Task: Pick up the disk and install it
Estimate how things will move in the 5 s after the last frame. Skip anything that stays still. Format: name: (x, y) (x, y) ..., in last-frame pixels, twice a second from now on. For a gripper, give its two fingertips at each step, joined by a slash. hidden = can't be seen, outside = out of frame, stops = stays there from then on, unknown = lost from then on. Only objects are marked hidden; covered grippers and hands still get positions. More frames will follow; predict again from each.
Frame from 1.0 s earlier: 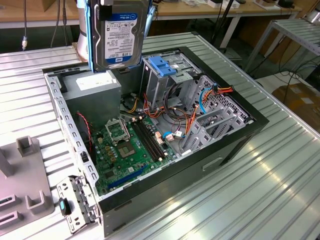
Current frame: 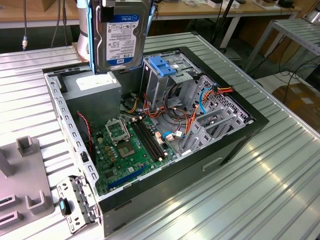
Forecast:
hard disk in blue caddy: (120, 34) (121, 36) (122, 37) (123, 38) (125, 40) (126, 41) (132, 41) (138, 41) (145, 42) (152, 44) (157, 47)
gripper: (103, 13)/(109, 21) (104, 15)/(110, 23) (105, 16)/(111, 24) (106, 17)/(112, 25) (108, 19)/(114, 27) (109, 20)/(115, 28) (113, 21)/(119, 29) (122, 21)/(129, 29) (136, 20)/(143, 28) (140, 23)/(147, 31) (144, 28)/(152, 36)

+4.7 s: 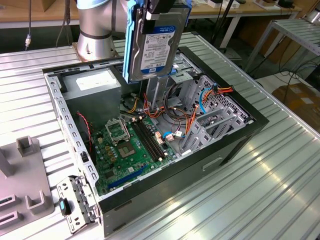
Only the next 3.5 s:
hard disk in blue caddy: (154, 44) (159, 49) (165, 56) (170, 61) (174, 65) (181, 67) (188, 67) (194, 68)
gripper: (142, 25)/(149, 33) (146, 30)/(154, 38) (152, 36)/(160, 45) (157, 42)/(165, 51) (162, 47)/(170, 56) (169, 48)/(177, 58) (178, 50)/(187, 59) (184, 50)/(193, 59)

